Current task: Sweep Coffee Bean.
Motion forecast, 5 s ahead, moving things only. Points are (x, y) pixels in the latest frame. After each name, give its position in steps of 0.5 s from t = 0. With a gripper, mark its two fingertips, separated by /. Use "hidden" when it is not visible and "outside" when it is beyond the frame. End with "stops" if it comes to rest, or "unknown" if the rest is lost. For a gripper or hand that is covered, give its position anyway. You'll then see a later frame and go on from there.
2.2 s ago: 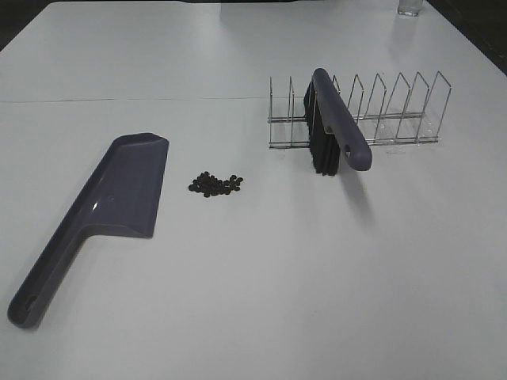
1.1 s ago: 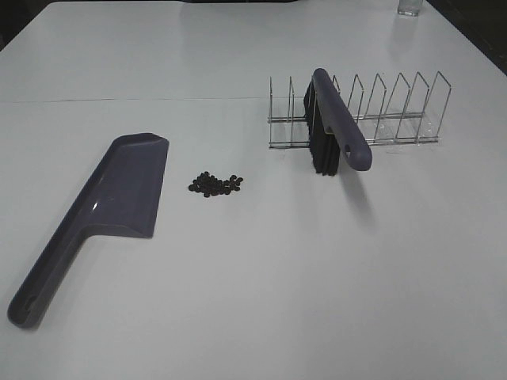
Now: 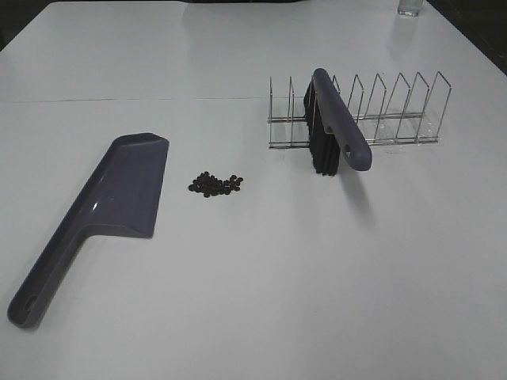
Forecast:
clear glass cup: (410, 6) (410, 6) (410, 6) (409, 5) (401, 5) (387, 8) (360, 8) (309, 7) (282, 6) (325, 6) (368, 6)
left gripper: outside outside outside outside outside outside outside outside (5, 224)/(64, 228) (19, 234)/(67, 239) (32, 243)/(70, 249)

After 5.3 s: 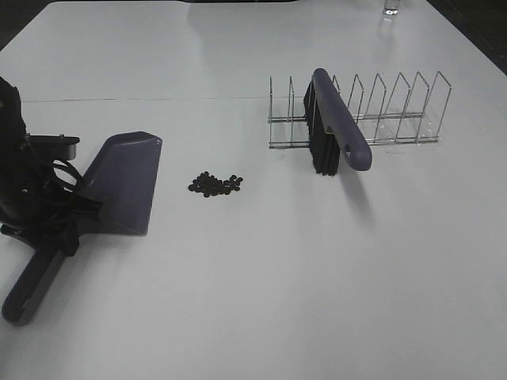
dark purple dustpan: (97, 211) (99, 209) (116, 212) (109, 211) (109, 210) (109, 210) (109, 210) (109, 210) (107, 212) stops
clear glass cup: (391, 6) (321, 10) (227, 13) (178, 10) (253, 9) (360, 3) hidden hidden hidden hidden hidden
left gripper: (40, 249)/(71, 255) (41, 247)/(73, 254) (56, 249)/(89, 257) (52, 249)/(83, 256) (52, 248)/(84, 255) (52, 247)/(84, 254) (52, 247)/(84, 254) (52, 248)/(84, 255) (50, 251)/(83, 258) (48, 254)/(81, 261) (48, 254)/(81, 262)
right gripper: outside outside outside outside outside outside (504, 142)/(505, 144) (438, 99)/(505, 96) (373, 105)/(446, 103) (310, 124)/(373, 125) (305, 137)/(354, 132)

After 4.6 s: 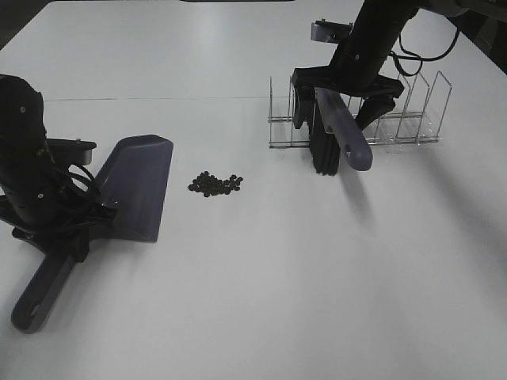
purple brush with black bristles: (333, 126) (333, 126) (335, 124) (353, 116) (372, 108) (419, 117) (429, 117) (428, 102) (369, 144) (347, 153) (331, 154)
right gripper: (297, 128)/(358, 129) (307, 138)/(353, 133) (326, 135)/(352, 130) (340, 130)/(370, 123) (355, 125)/(388, 117) (405, 141)/(439, 131) (412, 142)/(447, 131) (413, 129)/(448, 118) (351, 163)/(382, 149) (334, 174)/(359, 161) (318, 175)/(343, 162)

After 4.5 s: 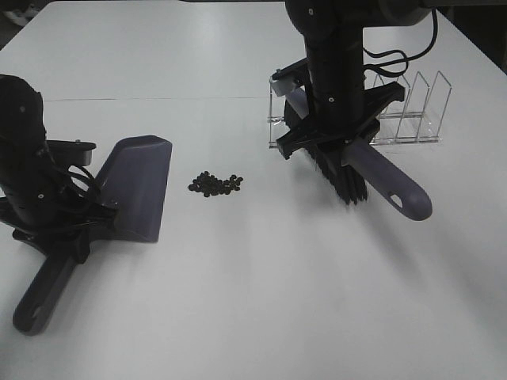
purple brush with black bristles: (349, 153) (332, 154) (315, 155) (299, 157) (286, 178) (261, 193) (204, 200) (160, 186) (157, 150) (197, 119) (242, 119)
pile of coffee beans: (215, 184) (215, 184) (215, 184) (215, 184) (215, 184) (213, 185) (168, 192) (119, 201) (109, 206) stops
right gripper: (335, 174)/(360, 161) (319, 175)/(344, 162) (303, 176)/(328, 162) (288, 178)/(312, 164) (276, 195)/(301, 182) (252, 210)/(279, 198) (191, 212)/(223, 205) (144, 191)/(180, 190) (143, 157)/(180, 158) (184, 132)/(218, 127) (230, 138)/(263, 128)

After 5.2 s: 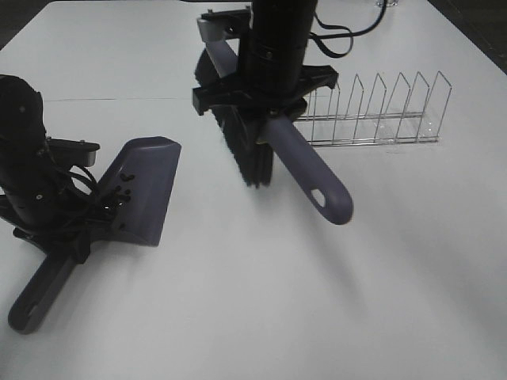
dark purple dustpan: (109, 216) (109, 217) (109, 219) (109, 219) (110, 220) (110, 221) (110, 221) (117, 207) (123, 197) stops
purple brush with black bristles: (262, 129) (380, 164) (404, 175) (389, 153) (371, 133) (356, 126) (359, 129) stops
pile of coffee beans: (109, 206) (109, 206) (109, 208) (110, 208) (110, 209) (111, 210) (110, 210) (116, 198) (120, 189) stops
left gripper: (48, 255)/(81, 264) (48, 256)/(81, 264) (49, 258)/(82, 266) (50, 259)/(84, 267) (51, 261)/(85, 269) (52, 262)/(86, 270) (52, 262)/(86, 270) (62, 246)/(94, 253) (67, 236)/(106, 242) (40, 221)/(101, 222) (0, 177)/(64, 175)
right gripper: (250, 150)/(284, 139) (363, 185)/(396, 173) (387, 196)/(420, 182) (375, 172)/(405, 162) (357, 151)/(386, 143) (336, 139)/(376, 131) (330, 122)/(378, 120) (335, 110)/(382, 109) (339, 101)/(385, 101) (342, 88)/(389, 90) (358, 67)/(409, 70)

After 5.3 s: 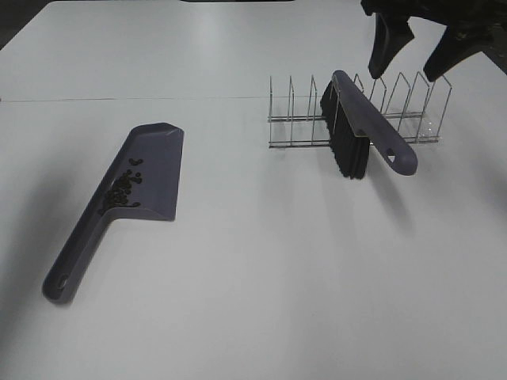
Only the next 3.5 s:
right gripper: (374, 78)/(429, 81) (464, 123)/(505, 127) outside outside outside outside outside outside

